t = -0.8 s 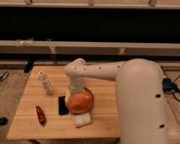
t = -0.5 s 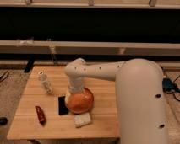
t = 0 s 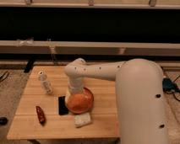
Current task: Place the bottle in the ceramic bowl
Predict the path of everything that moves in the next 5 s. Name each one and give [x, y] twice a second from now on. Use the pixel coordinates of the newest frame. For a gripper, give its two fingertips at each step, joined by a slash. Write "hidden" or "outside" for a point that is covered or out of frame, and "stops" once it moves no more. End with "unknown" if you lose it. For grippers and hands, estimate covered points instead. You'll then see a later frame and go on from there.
robot's right gripper: [67, 103]/[83, 95] [67, 103]/[83, 95] [67, 103]/[83, 95] [67, 103]/[83, 95] [63, 97]/[78, 86] [52, 91]/[67, 78] [42, 93]/[56, 79] [39, 90]/[53, 77] [36, 89]/[51, 76] [38, 86]/[49, 78] [43, 83]/[44, 82]

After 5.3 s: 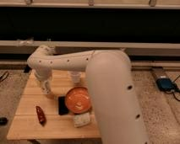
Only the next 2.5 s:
small white plastic bottle: [45, 83] [57, 83] [69, 84] [76, 89] [77, 93] [76, 92]
robot's right gripper: [44, 83]/[45, 82] [54, 83]/[55, 83] [69, 83]/[70, 83] [75, 89]/[79, 87] [71, 95]/[84, 87] [67, 96]/[83, 86]

